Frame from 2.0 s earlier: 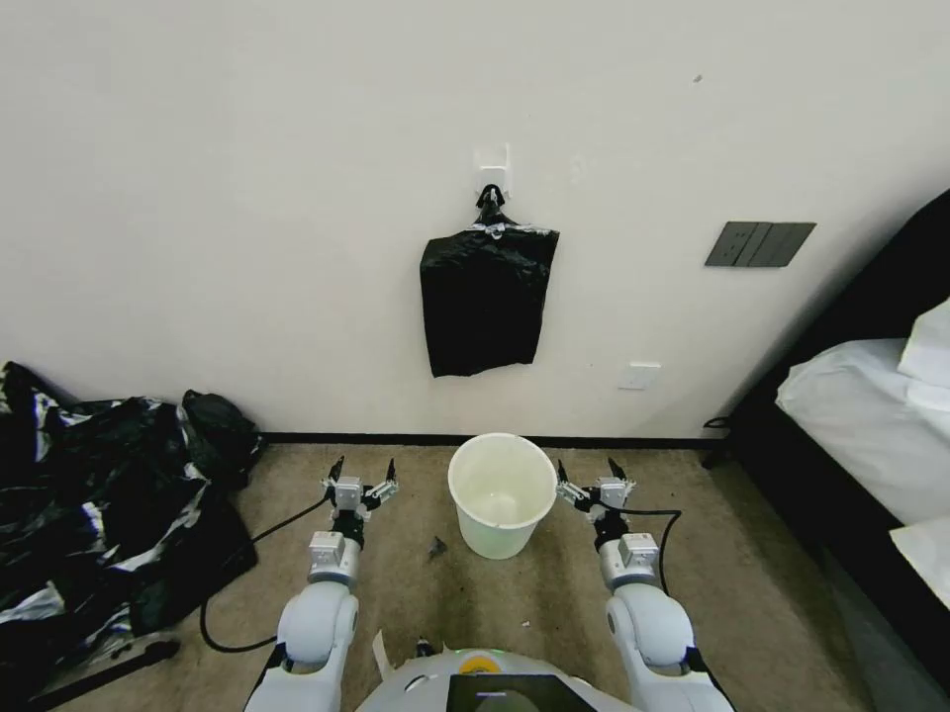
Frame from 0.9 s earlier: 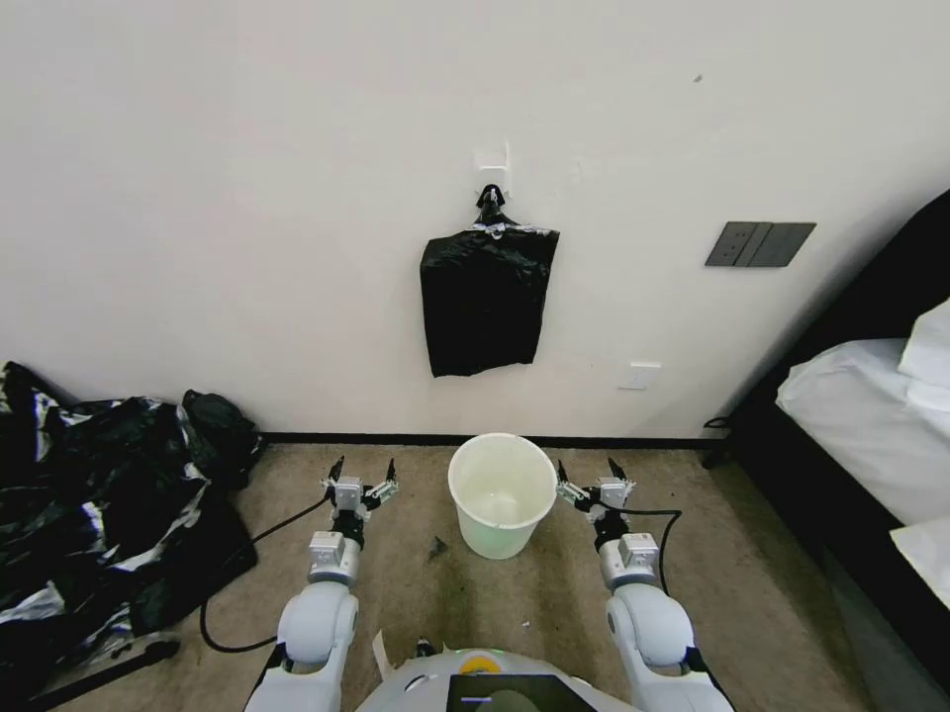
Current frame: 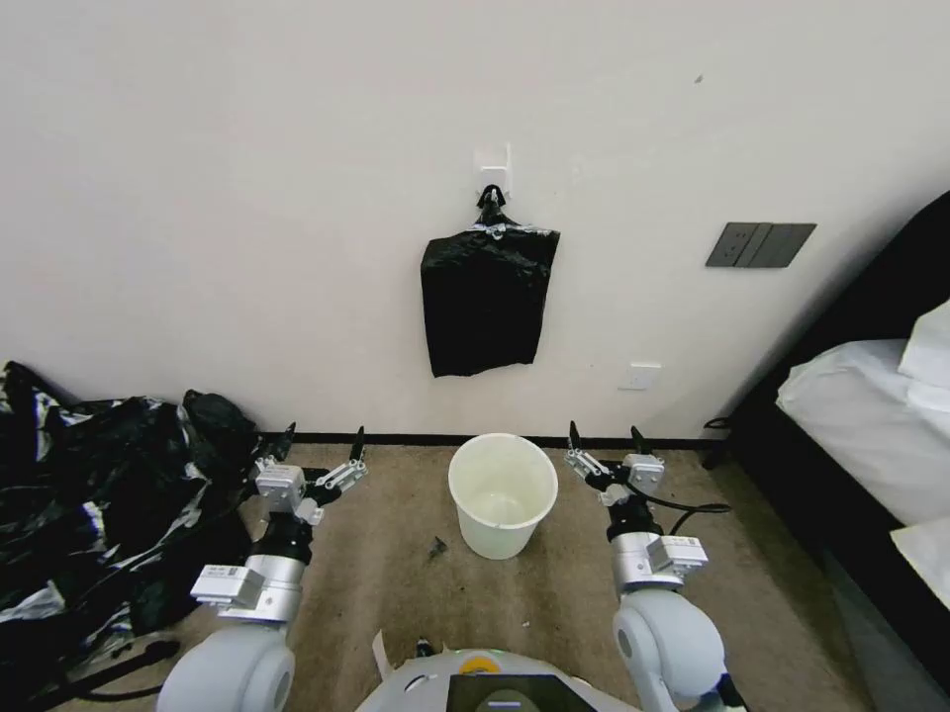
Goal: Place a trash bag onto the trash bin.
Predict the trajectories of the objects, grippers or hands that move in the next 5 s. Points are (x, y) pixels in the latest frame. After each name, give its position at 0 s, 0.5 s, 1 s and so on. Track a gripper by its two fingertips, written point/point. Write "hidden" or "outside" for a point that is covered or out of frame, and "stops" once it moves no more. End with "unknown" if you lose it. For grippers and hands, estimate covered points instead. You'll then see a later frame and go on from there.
robot's left gripper: (295, 425)/(362, 428) (289, 425)/(356, 427) (282, 423)/(351, 424) (277, 424)/(346, 423) (273, 422)/(343, 420) (279, 422)/(348, 421) (278, 420)/(347, 419) (279, 419)/(349, 418) (286, 417)/(354, 418) (304, 422)/(368, 424) (318, 415)/(381, 422)
robot's right gripper: (633, 428)/(574, 423) (595, 407)/(553, 393) (518, 297)/(520, 248) (499, 243)/(495, 195) (494, 239)/(488, 194) (492, 225)/(489, 203) (494, 225)/(493, 219) (495, 242)/(495, 242) (489, 318)/(489, 318) (496, 382)/(496, 382) (494, 410)/(494, 410)

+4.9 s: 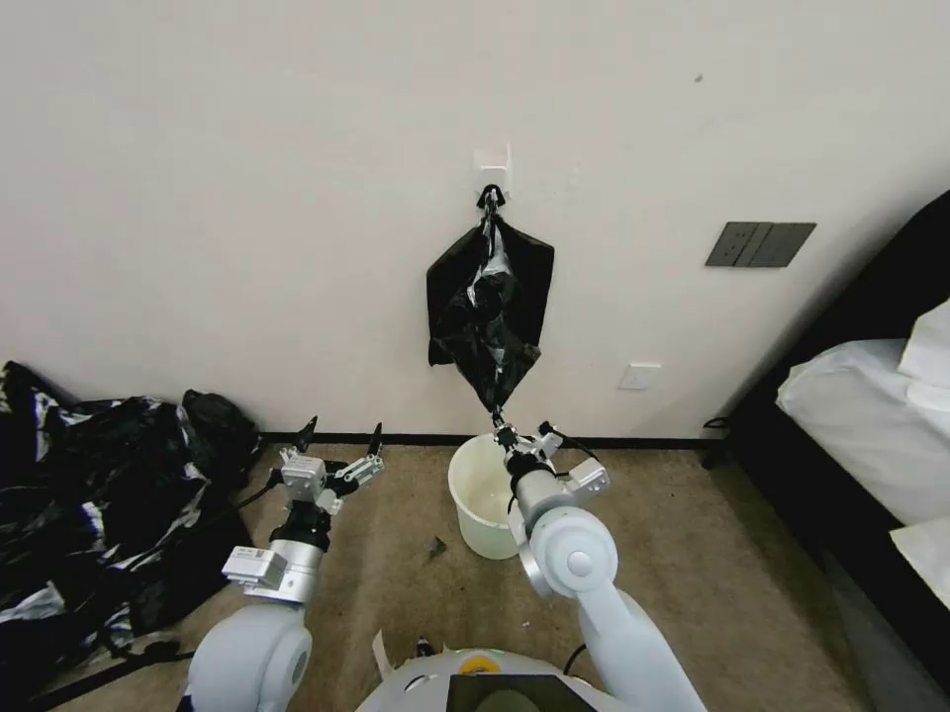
black plastic trash bag: (488, 314) (479, 297) (479, 298) (478, 300) (479, 301) (479, 301) (477, 305) (469, 306) stops
robot's left gripper: (317, 418)/(380, 424) (328, 399)/(390, 413) (356, 323)/(414, 345) (404, 303)/(456, 326) (412, 290)/(462, 312) (427, 294)/(449, 303) (435, 293)/(435, 293) stops
robot's right gripper: (496, 416)/(495, 416) (481, 358)/(481, 357) (476, 364)/(476, 364) (469, 366)/(468, 366) (469, 369)/(469, 369) (471, 368)/(470, 368) (480, 379)/(472, 372) (519, 343)/(479, 336) (519, 302)/(461, 312) (506, 310)/(452, 319) (507, 298)/(467, 304)

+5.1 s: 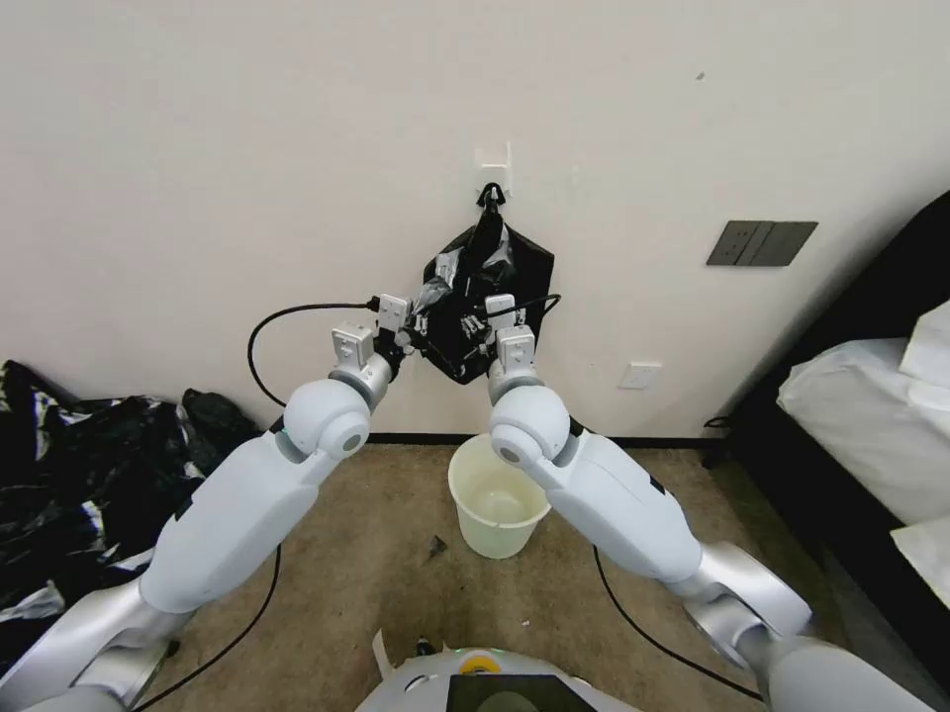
black plastic trash bag: (466, 306) (469, 306) (481, 331) (499, 388) (503, 417) (502, 440) (502, 463) (499, 485) (496, 506) stops
robot's left gripper: (431, 299)/(431, 299) (424, 303)/(424, 303) (416, 351)/(416, 351) (443, 387)/(443, 387) (445, 415)/(445, 415) (440, 423)/(440, 423) (462, 441)/(462, 441) (430, 481)/(431, 481) (440, 503)/(440, 503) (444, 499)/(444, 499) (452, 495)/(452, 495)
robot's right gripper: (504, 296)/(471, 301) (509, 295)/(504, 295) (545, 346)/(544, 346) (557, 375)/(557, 375) (533, 406)/(532, 406) (530, 420)/(530, 420) (546, 456)/(546, 456) (558, 497)/(557, 497) (557, 519)/(557, 519) (563, 509)/(563, 509) (551, 507)/(551, 507)

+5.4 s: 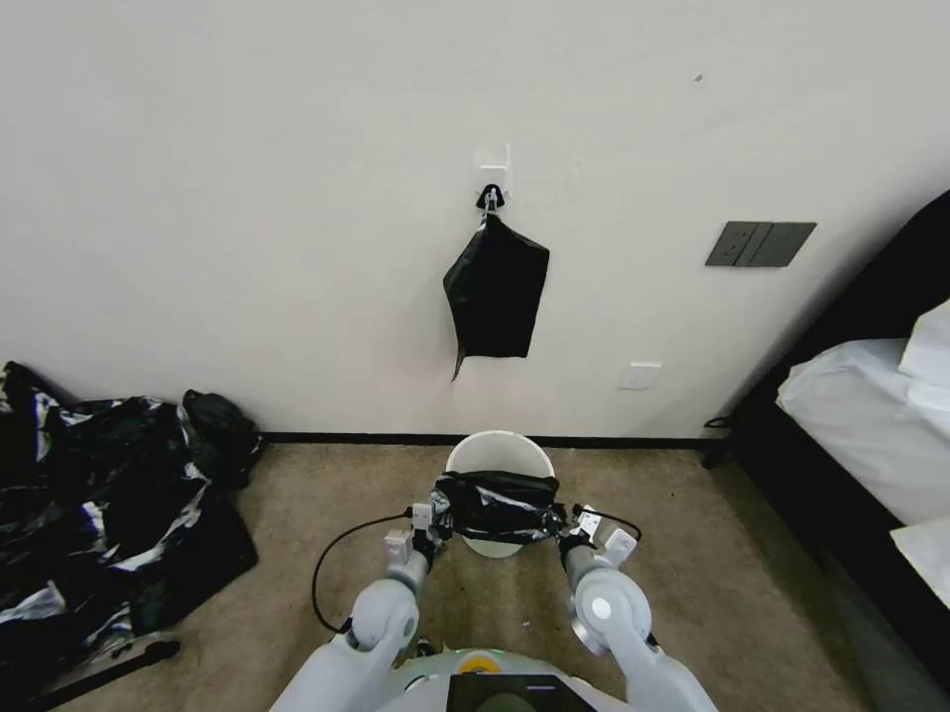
black plastic trash bag: (497, 506) (496, 507) (500, 510) (502, 510) (501, 510) (500, 510) (500, 510) (492, 504) (478, 488) (473, 472) (469, 485)
robot's left gripper: (446, 499)/(454, 499) (429, 502)/(456, 504) (411, 504)/(454, 509) (412, 486)/(458, 490) (393, 461)/(443, 462) (372, 453)/(424, 452) (373, 449)/(424, 446) (375, 445)/(427, 444) (379, 448)/(431, 447) (377, 448)/(429, 447) (359, 444)/(411, 438)
robot's right gripper: (556, 516)/(545, 507) (577, 526)/(548, 504) (598, 535)/(558, 506) (608, 494)/(566, 471) (560, 418)/(524, 426) (518, 410)/(498, 430) (520, 428)/(501, 447) (515, 436)/(508, 444) (514, 434)/(512, 436) (539, 447)/(536, 447) (552, 480)/(549, 479)

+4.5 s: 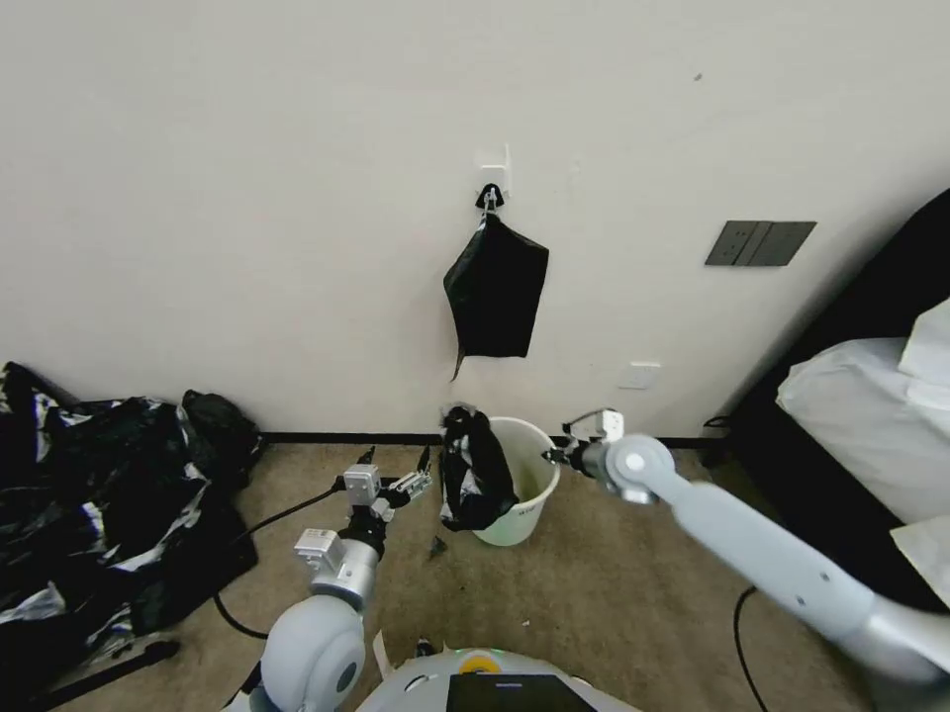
black plastic trash bag: (473, 472) (469, 485) (466, 498) stops
pale green trash bin: (508, 481) (508, 495) (503, 507) stops
robot's left gripper: (377, 448)/(429, 447) (359, 444)/(411, 438) (353, 441)/(405, 435) (347, 437)/(401, 431) (313, 437)/(367, 428) (291, 437)/(346, 426) (296, 436)/(350, 424) (299, 432)/(354, 421) (306, 430)/(359, 418) (318, 432)/(370, 423) (345, 445)/(394, 440)
robot's right gripper: (539, 447)/(536, 447) (552, 480)/(549, 479) (548, 495)/(545, 494) (563, 492)/(538, 484) (558, 440)/(512, 437) (492, 457)/(449, 472) (492, 475)/(450, 491) (496, 479)/(455, 494) (494, 482)/(473, 491) (489, 476)/(489, 476) (500, 462)/(500, 462)

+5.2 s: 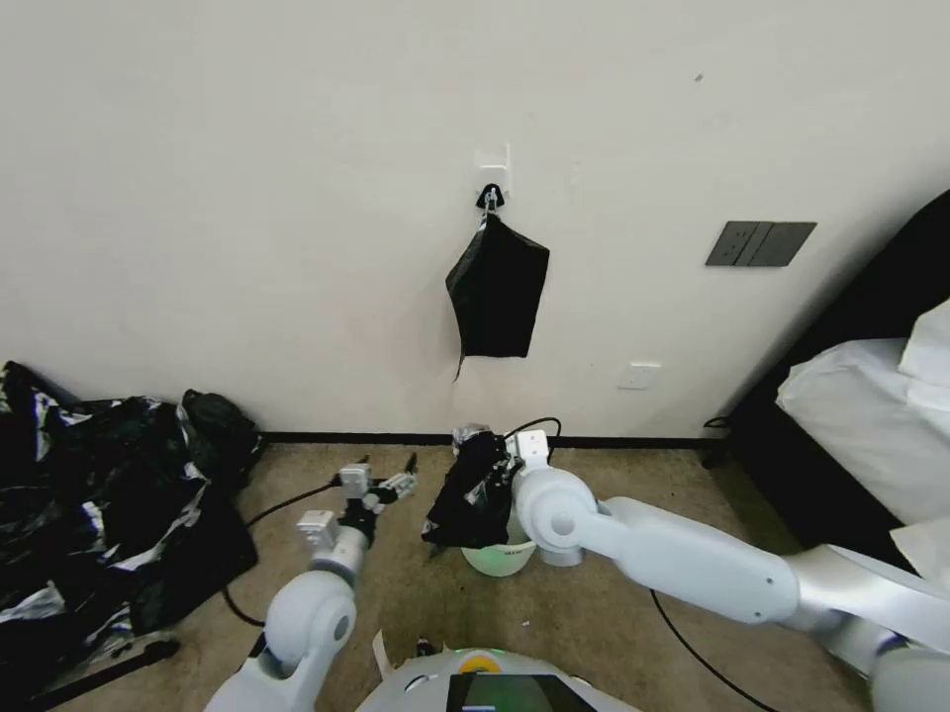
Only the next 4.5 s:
black plastic trash bag: (472, 492) (478, 490) (480, 488) (482, 487) (483, 487) (486, 483) (488, 466) (501, 461) (503, 458) (491, 449)
pale green trash bin: (505, 510) (504, 510) (503, 510) (502, 509) (504, 510) (503, 504) (496, 473) (502, 470) (505, 467) (490, 461)
robot's left gripper: (370, 457)/(416, 454) (418, 461)/(460, 461) (434, 469)/(476, 470) (437, 480)/(478, 482) (451, 485)/(472, 486) (457, 487)/(459, 487) (448, 461)/(449, 461) (448, 458)/(449, 457) (453, 450)/(454, 450) (435, 446)/(436, 446)
robot's right gripper: (505, 461)/(505, 461) (517, 470)/(517, 470) (532, 471)/(532, 471) (533, 474)/(533, 474) (534, 474)/(534, 474) (539, 472)/(539, 472) (561, 460)/(561, 460) (593, 441)/(593, 441) (590, 445)/(585, 445) (603, 408)/(566, 413)

